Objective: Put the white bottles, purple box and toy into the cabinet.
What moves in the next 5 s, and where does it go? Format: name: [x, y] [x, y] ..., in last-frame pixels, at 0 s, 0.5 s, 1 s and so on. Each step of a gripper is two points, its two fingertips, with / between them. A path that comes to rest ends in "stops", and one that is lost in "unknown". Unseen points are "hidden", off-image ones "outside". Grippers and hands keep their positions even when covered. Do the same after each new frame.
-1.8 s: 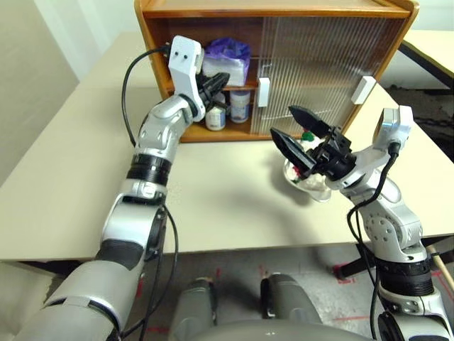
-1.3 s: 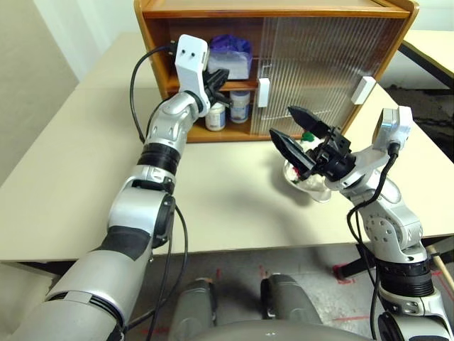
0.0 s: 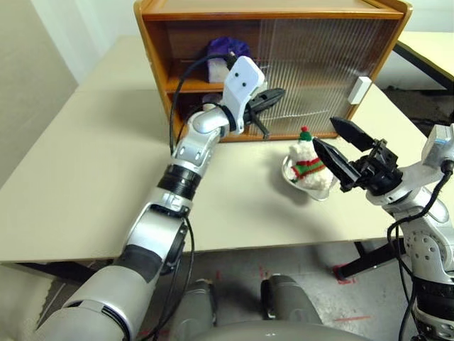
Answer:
purple and white box: [228, 60] [228, 60] [228, 60] [221, 60] [219, 61] [221, 61] [227, 60] [235, 60] [239, 61] stops
ribbed glass sliding door: [308, 75] [308, 75] [306, 74] [288, 75] [268, 75] [240, 75] [222, 74] [221, 74] [225, 74] stops
ribbed glass sliding door with scratch: [319, 75] [319, 75] [319, 75] [309, 73] [309, 73] [309, 73] [315, 74] [324, 74] [328, 75] stops
white plush toy: [309, 164] [309, 164] [309, 164] [303, 162] [303, 162] [303, 162] [307, 163] [313, 165] [317, 166] stops
left gripper: [282, 89]/[285, 92] [277, 90]/[279, 93] [271, 87]/[275, 90] [254, 86]/[258, 89] [233, 87]/[237, 90] [205, 87]/[209, 91] [184, 87]/[188, 91] [194, 95]/[203, 104] [178, 96]/[191, 118] [172, 112]/[186, 139] [186, 126]/[201, 152]
right gripper: [313, 139]/[330, 118] [326, 145]/[340, 120] [326, 145]/[339, 120] [326, 146]/[338, 120] [327, 145]/[338, 120] [327, 143]/[337, 118] [326, 141]/[335, 116] [326, 142]/[335, 117] [354, 122]/[363, 110] [383, 100]/[390, 98] [386, 94]/[392, 93]

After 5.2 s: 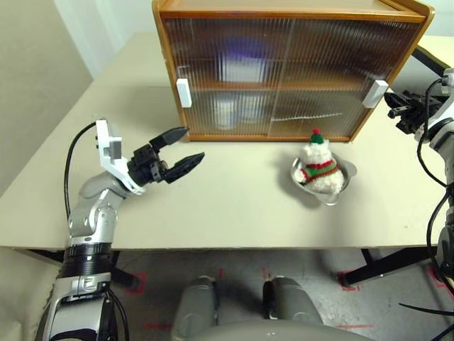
ribbed glass sliding door with scratch: [332, 75] [332, 75] [329, 75] [312, 75] [292, 75] [263, 75] [256, 75] [248, 75] stops
left gripper: [189, 128]/[205, 153] [201, 129]/[216, 155] [202, 126]/[217, 153] [201, 126]/[216, 151] [201, 125]/[216, 151] [200, 124]/[215, 150] [198, 120]/[214, 146] [196, 117]/[212, 142] stops
right gripper: [384, 94]/[389, 93] [386, 97]/[391, 94] [378, 95]/[383, 92] [360, 95]/[364, 93] [339, 96]/[343, 93] [313, 98]/[318, 95] [319, 103]/[329, 96] [325, 108]/[340, 98] [335, 158]/[352, 148] [320, 168]/[336, 157] [323, 162]/[332, 158]

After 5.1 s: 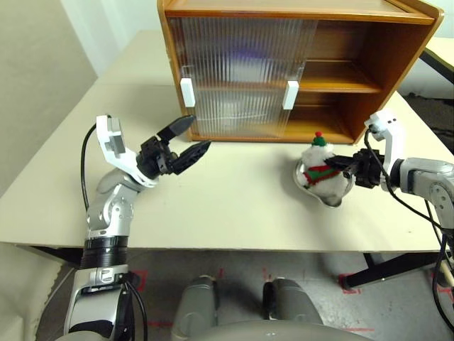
white plush toy: [323, 170] [332, 130] [344, 80] [346, 52] [343, 53] [337, 57] [334, 60] [338, 63] [342, 65] stops
right gripper: [324, 161]/[331, 158] [337, 120]/[343, 117] [353, 69]/[359, 66] [357, 41]/[362, 38] [353, 43]/[357, 40] [345, 49]/[356, 45] [346, 75]/[362, 69] [358, 114]/[367, 111] [367, 149]/[372, 148] [363, 163]/[367, 162] [354, 169]/[357, 168]

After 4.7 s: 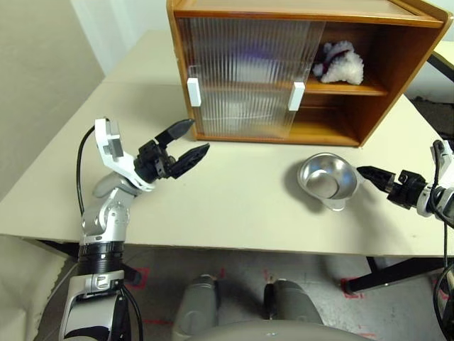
purple and white box: [257, 62] [257, 62] [260, 63] [257, 62] [250, 60] [247, 59] stops
ribbed glass sliding door: [241, 75] [241, 75] [245, 75] [241, 75] [235, 73] stops
steel bowl: [328, 179] [328, 179] [324, 175] [331, 151] [332, 125] [319, 113] [311, 112] [307, 111] stops
right gripper: [356, 169]/[360, 168] [352, 168]/[355, 168] [350, 157]/[354, 156] [364, 134]/[367, 133] [364, 119]/[368, 118] [346, 110]/[350, 109] [336, 111]/[339, 109] [330, 110]/[334, 108] [326, 115]/[335, 104] [328, 122]/[339, 106] [328, 133]/[334, 126]

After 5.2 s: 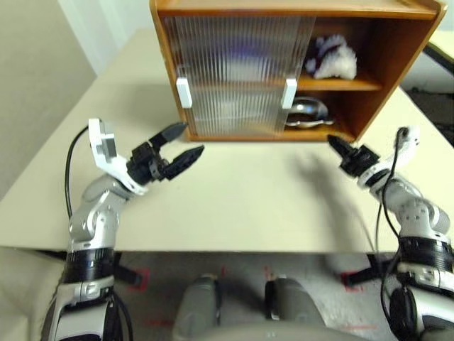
ribbed glass sliding door with scratch: [246, 73] [253, 72] [253, 71] [260, 71] [279, 72] [312, 72] [330, 73] [341, 73] [344, 74] [341, 74] [336, 75]
left gripper: [188, 124]/[204, 146] [187, 120]/[204, 143] [187, 119]/[204, 143] [187, 121]/[203, 143] [187, 121]/[203, 143] [187, 121]/[204, 143] [189, 119]/[206, 142] [191, 119]/[206, 143] [184, 119]/[201, 142] [156, 123]/[178, 139] [128, 123]/[155, 131]
right gripper: [328, 138]/[331, 136] [270, 109]/[274, 107] [272, 82]/[275, 80] [289, 87]/[292, 86] [310, 87]/[314, 86] [340, 87]/[343, 85] [358, 89]/[362, 87] [372, 91]/[375, 88] [378, 97]/[384, 95] [386, 125]/[401, 124] [393, 148]/[416, 147]

